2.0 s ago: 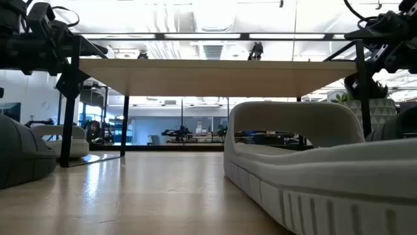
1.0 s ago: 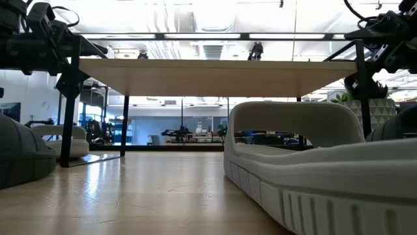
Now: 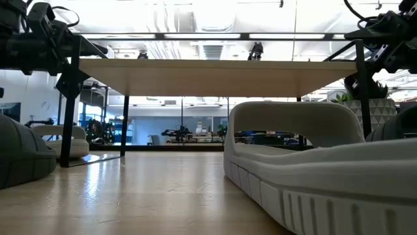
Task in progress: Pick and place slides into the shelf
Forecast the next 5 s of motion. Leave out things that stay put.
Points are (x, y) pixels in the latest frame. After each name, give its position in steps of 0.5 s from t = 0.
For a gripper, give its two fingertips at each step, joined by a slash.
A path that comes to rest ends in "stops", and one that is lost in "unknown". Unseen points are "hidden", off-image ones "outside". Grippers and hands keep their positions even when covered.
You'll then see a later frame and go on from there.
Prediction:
robot's right gripper: (342, 41)/(329, 63) (342, 41)/(329, 63) (342, 41)/(329, 63) (342, 41)/(329, 63) (342, 41)/(329, 63) (342, 41)/(329, 63) (339, 40)/(327, 62) outside outside outside outside

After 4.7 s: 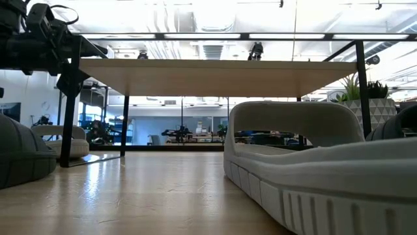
robot's left gripper: (109, 70)/(106, 59) (109, 65)/(105, 51) (109, 55)/(105, 38) (109, 54)/(105, 36) (107, 35)/(101, 16) (102, 17)/outside (101, 15)/outside outside outside outside outside
robot's right gripper: outside outside outside outside outside outside outside outside outside/(326, 18) outside/(347, 19) outside/(386, 10)

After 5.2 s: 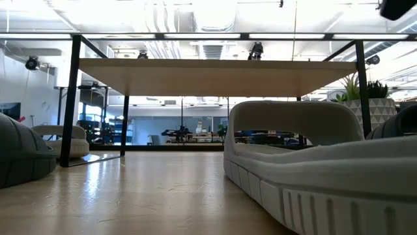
beige slide sandal: (323, 166) (323, 166) (323, 166) (321, 154) (296, 106) (210, 113) (189, 137) (181, 150) stops
robot's right gripper: outside/(380, 25) (344, 72)/(313, 79) (296, 101)/(285, 90) (280, 136)/(273, 118) (228, 127)/(228, 127) (197, 109)/(197, 109) (189, 119)/(196, 112) (182, 78)/(195, 76) outside/(257, 3) outside outside

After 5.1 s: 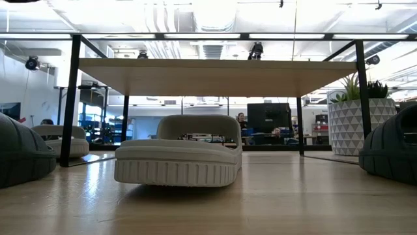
robot's left gripper: outside outside outside outside outside outside outside outside outside outside (67, 102)/(67, 102)

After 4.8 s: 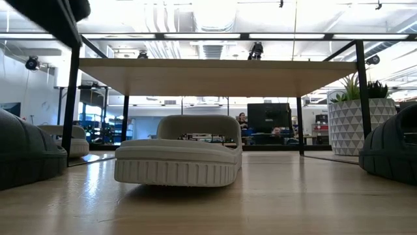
beige slide sandal: (57, 144) (57, 144) (57, 144) (57, 144) (57, 144) (57, 144) (57, 144) (57, 144) (57, 144) (56, 143) (66, 117)
dark slide sandal: (25, 151) (14, 156) (6, 159) stops
wooden shelf with black metal legs: (217, 90) (217, 90) (217, 90) (217, 90) (218, 90) (219, 91) (221, 91) (229, 93) (239, 95) (246, 96) (247, 96)
robot's left gripper: (74, 46)/(73, 46) (29, 135)/(28, 135) outside outside (14, 81)/(10, 88) (30, 104)/(25, 113) (25, 118)/(21, 127) (50, 119)/(51, 125) (54, 128)/(54, 135) (55, 132)/(55, 135) (63, 123)/(63, 123)
robot's right gripper: outside outside outside outside outside outside outside outside/(406, 7) stops

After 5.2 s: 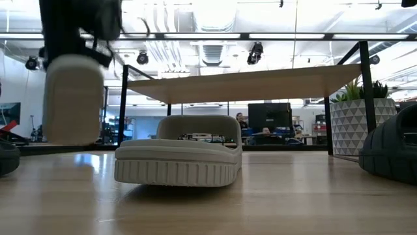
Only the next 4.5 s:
beige slide sandal: (180, 152) (180, 152) (180, 152) (180, 152) (180, 152) (184, 152) (197, 151) stops
beige slide sandal: (73, 101) (108, 31) (150, 25) (159, 22) (103, 29) (67, 74) (79, 91) (88, 138) (89, 149) (89, 149)
robot's left gripper: (72, 104)/(72, 104) (113, 42)/(113, 42) (165, 22)/(165, 22) (177, 22)/(177, 22) (108, 7)/(108, 7) (105, 82)/(105, 82) (126, 97)/(126, 97) (133, 98)/(129, 111) (119, 52)/(110, 54) outside
robot's right gripper: outside/(406, 7) outside/(406, 7) outside outside outside outside outside outside outside outside

